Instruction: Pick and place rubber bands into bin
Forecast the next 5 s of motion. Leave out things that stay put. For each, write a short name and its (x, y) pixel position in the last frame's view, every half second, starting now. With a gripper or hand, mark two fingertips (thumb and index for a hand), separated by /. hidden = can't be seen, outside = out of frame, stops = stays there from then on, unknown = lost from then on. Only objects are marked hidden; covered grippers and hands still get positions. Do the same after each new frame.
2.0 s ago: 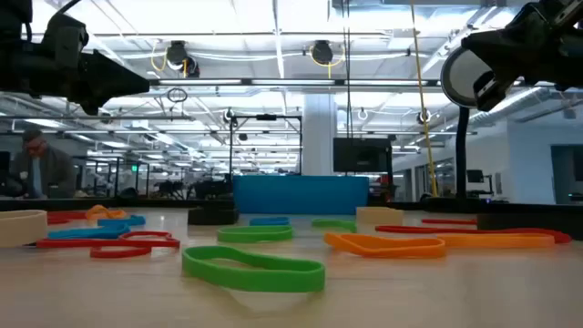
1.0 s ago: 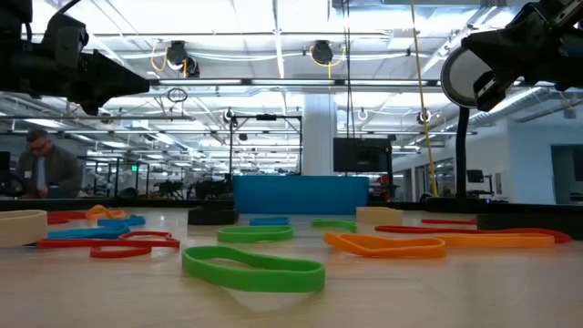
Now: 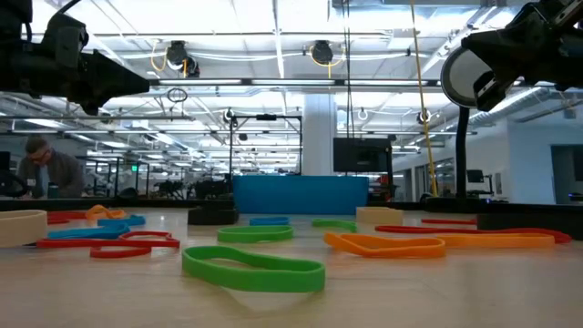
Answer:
tan rubber band: (379, 216) (379, 216) (379, 216) (379, 216) (379, 216) (379, 216) (379, 216) (379, 216) (379, 216) (352, 180) (295, 120)
robot's left gripper: (149, 88)/(150, 85) (149, 88)/(150, 85) (149, 88)/(150, 85) (149, 88)/(149, 85) (149, 88)/(150, 85) (148, 82)/(146, 78) (143, 78)/(140, 72) (133, 68)/(132, 67) (136, 69)/(135, 67) (136, 69)/(135, 67) (137, 61)/(135, 58)
robot's right gripper: (466, 43)/(466, 43) (467, 43)/(467, 43) (512, 15)/(512, 15) (474, 21)/(474, 21) (427, 63)/(425, 65) (411, 143)/(409, 144) (386, 166)/(382, 164) (386, 206)/(380, 203) (385, 232)/(384, 231) (321, 137)/(321, 137) (299, 87)/(299, 87)

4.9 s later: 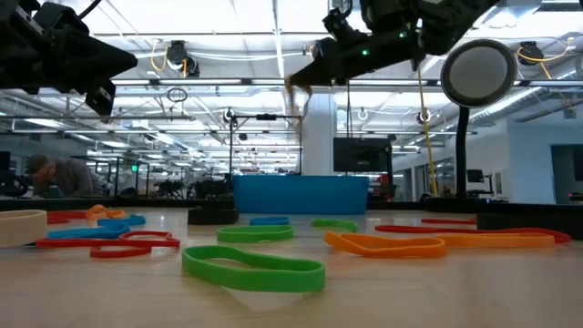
tan rubber band: (297, 108) (289, 168) hidden hidden hidden hidden hidden hidden hidden hidden hidden
blue rubber band: (270, 221) (270, 221) (270, 221) (270, 221) (270, 221) (267, 221) (278, 164) (292, 147) (302, 173) hidden hidden
robot's left gripper: (137, 62)/(135, 60) (137, 60)/(135, 58) (137, 59)/(135, 56) (137, 59)/(135, 56) (139, 59)/(138, 56) (141, 65)/(140, 62) (144, 67)/(142, 65) (154, 81)/(153, 78) (164, 104)/(164, 103) (165, 142)/(165, 142) (96, 181)/(97, 182)
robot's right gripper: (292, 80)/(292, 80) (309, 156)/(309, 156) (312, 164)/(316, 165) (320, 111)/(321, 115) (267, 193)/(265, 191) (264, 236)/(262, 233) (264, 189)/(264, 189) (291, 137)/(291, 137) (298, 172)/(301, 172) (299, 131)/(306, 131) (368, 132)/(362, 136)

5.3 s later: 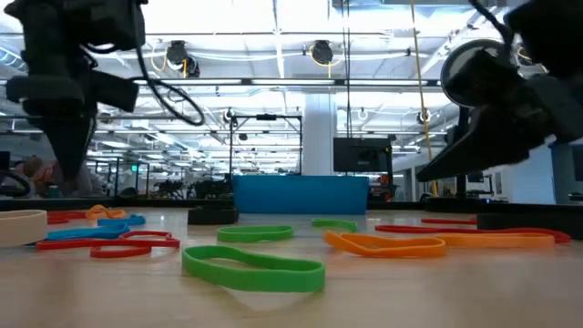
orange rubber band: (106, 213) (106, 213) (105, 214) (160, 162) (261, 123) hidden hidden hidden hidden hidden hidden
robot's left gripper: (77, 177)/(76, 177) (117, 179)/(122, 171) (105, 214)/(101, 217) (127, 183)/(127, 183) (295, 83)/(295, 83) (295, 153)/(298, 152) (254, 154)/(266, 157) (200, 105)/(206, 106) (107, 138)/(108, 134) outside outside
robot's right gripper: (427, 173)/(421, 175) (434, 162)/(426, 165) (436, 161)/(426, 164) (436, 161)/(426, 164) (435, 160)/(426, 163) (442, 172)/(432, 174) (442, 174)/(432, 175) (451, 177)/(440, 178) (439, 145)/(429, 150) (442, 152)/(431, 156) (442, 153)/(432, 157)

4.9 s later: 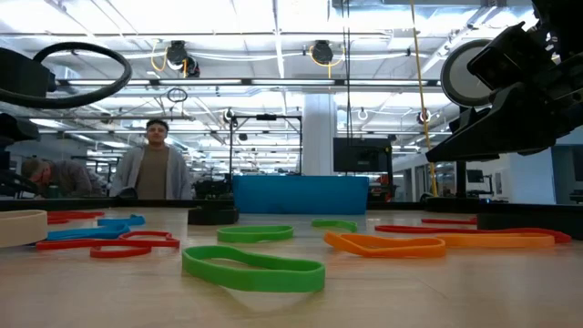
red rubber band: hidden hidden hidden hidden (27, 205) (122, 120) (231, 84) (307, 118) hidden hidden hidden
hand on the left: outside (135, 142)/(129, 130) (169, 152)/(174, 151) (177, 121)/(181, 124) (212, 72)/(220, 69) (258, 69)/(268, 66) (284, 65)/(293, 65) (298, 49)/(305, 54) (279, 40)/(305, 51) (264, 43)/(290, 52) (252, 38)/(279, 52)
robot's left gripper: outside outside outside outside (3, 213)/(2, 213) (112, 110)/(112, 110) (250, 70)/(250, 70) (292, 67)/(292, 67) (282, 107)/(283, 107) (285, 133)/(290, 134) (246, 112)/(257, 115)

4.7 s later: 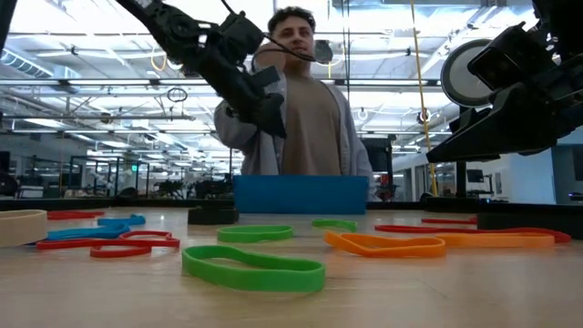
black rubber band: (534, 224) (534, 224) (534, 224) (534, 224) (534, 224) (534, 224) (534, 224) (533, 223) (514, 210) (425, 164) (331, 135)
hand on the left: (256, 44)/(282, 53) (249, 35)/(276, 52) (251, 36)/(279, 52) (248, 42)/(275, 55) (273, 73)/(289, 102) (295, 110)/(305, 123) (276, 61)/(289, 68) (262, 32)/(279, 39) (261, 40)/(281, 55) (262, 60)/(280, 78) (258, 70)/(276, 89)
robot's left gripper: (273, 132)/(282, 134) (244, 87)/(253, 87) (225, 71)/(230, 70) (204, 35)/(208, 32) (154, 45)/(156, 39) (135, 63)/(135, 57) stops
robot's right gripper: (443, 153)/(432, 157) (442, 151)/(431, 155) (440, 146)/(430, 151) (440, 146)/(430, 151) (440, 146)/(430, 151) (438, 81)/(423, 93) (455, 198)/(444, 202) (488, 228)/(464, 230) (491, 232)/(489, 231) (355, 104)/(355, 104) (331, 93)/(331, 93)

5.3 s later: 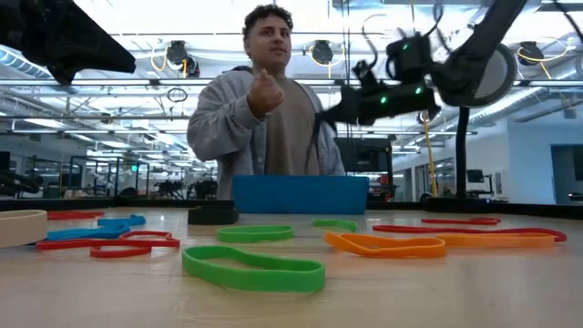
black rubber band: (213, 216) (213, 216) (213, 216) (213, 216) (213, 216) (213, 216) (213, 216) (213, 214) (231, 186) (280, 119) (271, 121)
hand on the left: (263, 70)/(280, 90) (326, 94)/(330, 107) (323, 96)/(340, 96) outside outside outside outside outside outside (250, 85)/(259, 93) (220, 70)/(232, 71)
robot's left gripper: (136, 66)/(135, 59) (135, 67)/(134, 60) (137, 66)/(135, 59) (168, 59)/(168, 54) (228, 143)/(231, 144) (225, 195)/(221, 200) (224, 196)/(219, 203) (220, 218)/(219, 221) (240, 166)/(240, 166) (297, 65)/(297, 64) (285, 94)/(286, 93)
robot's right gripper: (320, 117)/(320, 117) (327, 166)/(332, 166) (347, 123)/(350, 126) (417, 140)/(412, 144) (432, 141)/(429, 143) (433, 142)/(430, 145) (433, 143)/(430, 146) stops

